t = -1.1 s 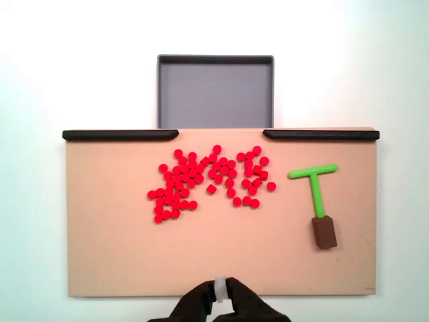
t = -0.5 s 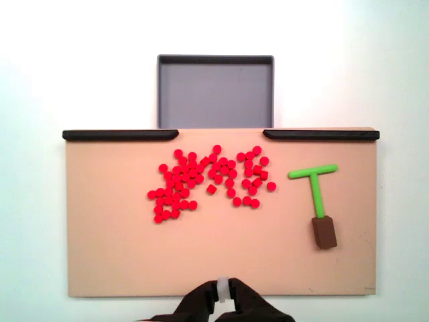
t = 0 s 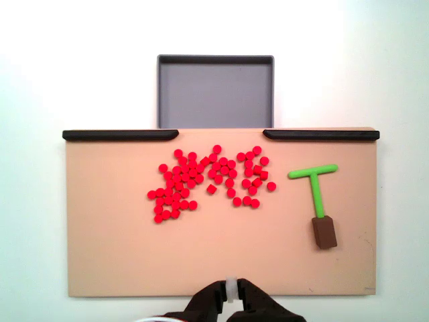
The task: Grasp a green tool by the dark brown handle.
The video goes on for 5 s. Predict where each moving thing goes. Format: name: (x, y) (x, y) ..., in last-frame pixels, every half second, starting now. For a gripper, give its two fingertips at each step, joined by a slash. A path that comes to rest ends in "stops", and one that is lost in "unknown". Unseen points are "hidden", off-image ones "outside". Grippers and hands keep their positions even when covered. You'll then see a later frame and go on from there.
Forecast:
black robot gripper: (229, 281)/(235, 280) (252, 276)/(257, 275) (275, 271)/(280, 270) (298, 266)/(303, 265) (299, 256)/(320, 253) (300, 247)/(338, 240) (301, 240)/(348, 231) (302, 235)/(348, 228) (303, 231)/(349, 225) (305, 230)/(349, 224) (318, 229)/(342, 225)

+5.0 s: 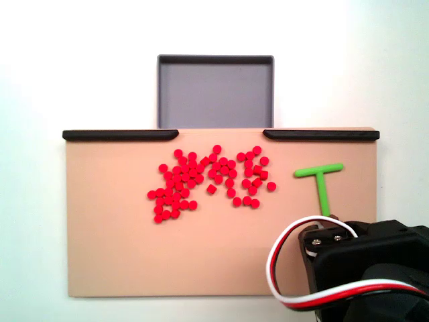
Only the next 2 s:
green T-shaped tool with brown handle: (324, 205) (319, 213) (271, 252) (228, 269) (221, 269)
black robot gripper: (318, 229)/(342, 225) (310, 234)/(334, 231) (257, 276)/(284, 276) (213, 291)/(239, 294) (204, 290)/(231, 294)

